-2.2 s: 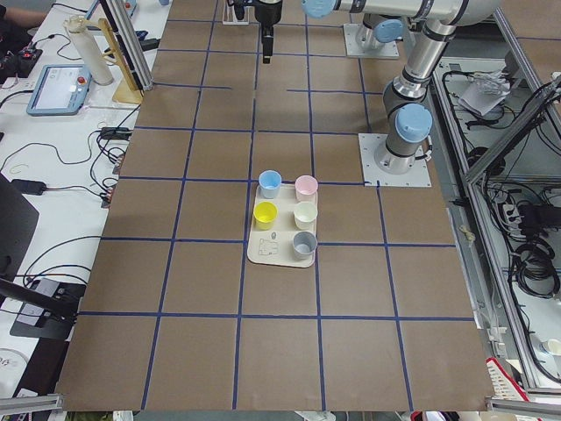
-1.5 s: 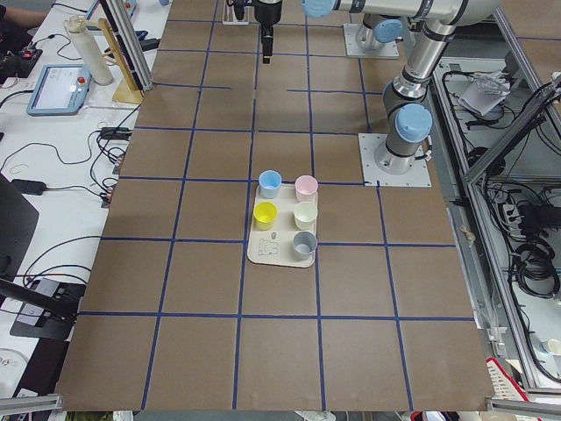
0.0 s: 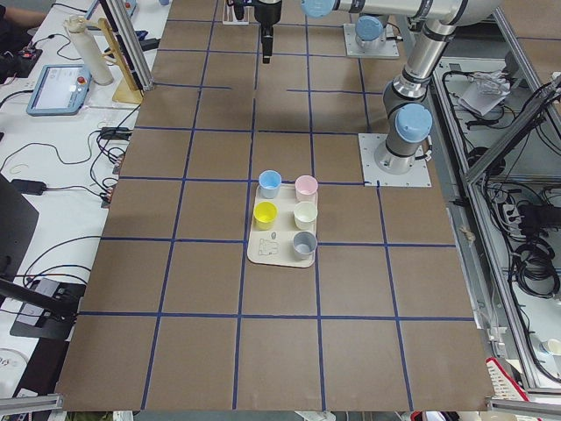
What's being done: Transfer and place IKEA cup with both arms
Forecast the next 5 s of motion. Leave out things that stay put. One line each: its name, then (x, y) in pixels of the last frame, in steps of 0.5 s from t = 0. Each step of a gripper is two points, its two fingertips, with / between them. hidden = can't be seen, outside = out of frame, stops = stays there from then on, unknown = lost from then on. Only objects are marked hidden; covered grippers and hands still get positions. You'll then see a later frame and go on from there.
robot's left gripper: (266, 63)/(265, 45) (266, 64)/(265, 45) (266, 64)/(265, 45) (266, 64)/(265, 46) (267, 65)/(266, 46) (267, 64)/(266, 46) (266, 63)/(265, 45) (266, 62)/(265, 43) (267, 59)/(266, 39) (269, 56)/(267, 34) (272, 58)/(269, 33)

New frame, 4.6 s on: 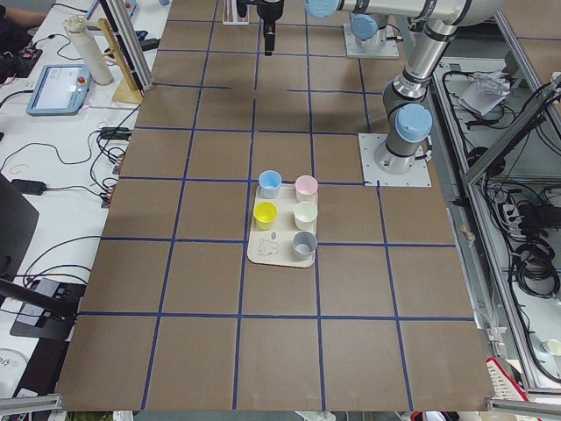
robot's left gripper: (269, 56)/(268, 34) (272, 57)/(269, 32) (272, 47)/(268, 20) (279, 26)/(274, 2) (284, 13)/outside (284, 4)/outside (278, 5)/outside (277, 5)/outside (277, 1)/outside outside outside

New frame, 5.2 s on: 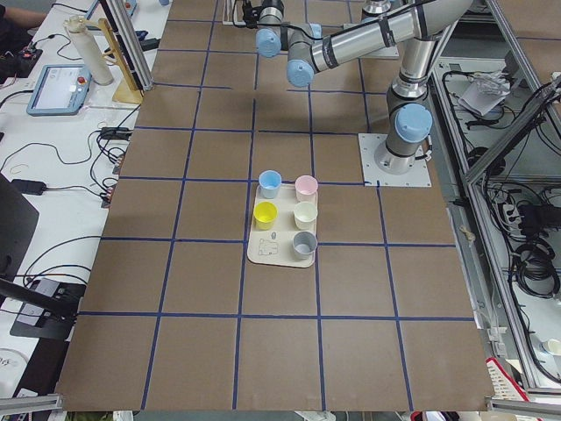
light blue plastic cup: hidden hidden hidden hidden (247, 28) (246, 62) (250, 78) (253, 94) (259, 112) (270, 135) (281, 158)
robot's left gripper: outside outside outside outside (251, 38)/(251, 37) (248, 77)/(248, 76) (253, 103)/(253, 103) (258, 108)/(258, 107) (261, 117)/(261, 116) (267, 128)/(267, 127) (281, 161)/(281, 159)

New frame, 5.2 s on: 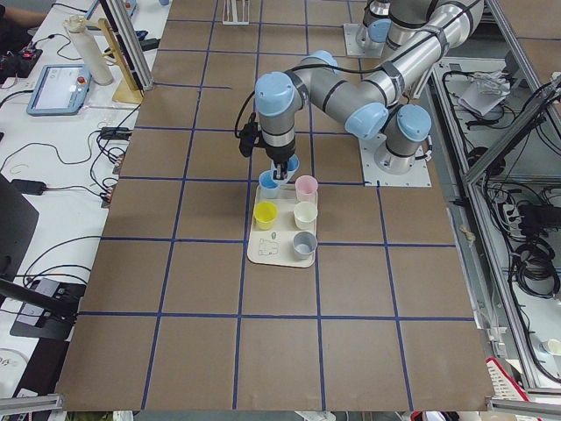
light blue plastic cup: (286, 168) (277, 200) (268, 232) (265, 243) (264, 245) stops
robot's left gripper: (283, 180)/(283, 179) (273, 221)/(274, 220) (264, 244)/(265, 243) (261, 255)/(262, 254) (262, 257)/(263, 256) (261, 261)/(264, 252) (250, 243)/(259, 216) (244, 160)/(251, 135) (265, 111)/(267, 91) (270, 93)/(270, 75) (265, 76)/(264, 58)

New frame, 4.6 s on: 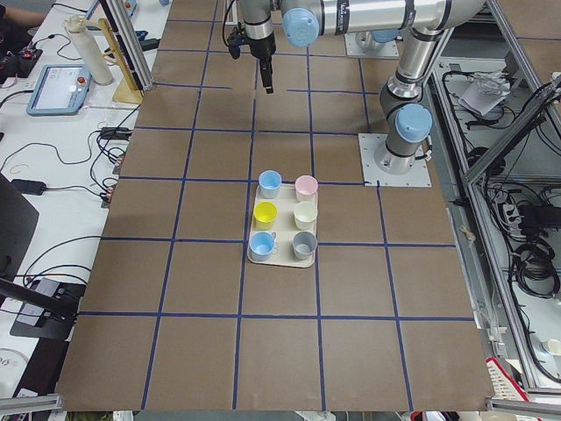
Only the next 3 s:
robot's left gripper: (271, 92)/(269, 75) (264, 73)/(264, 55) (264, 58)/(265, 41) (261, 59)/(262, 41) (262, 59)/(263, 41) stops

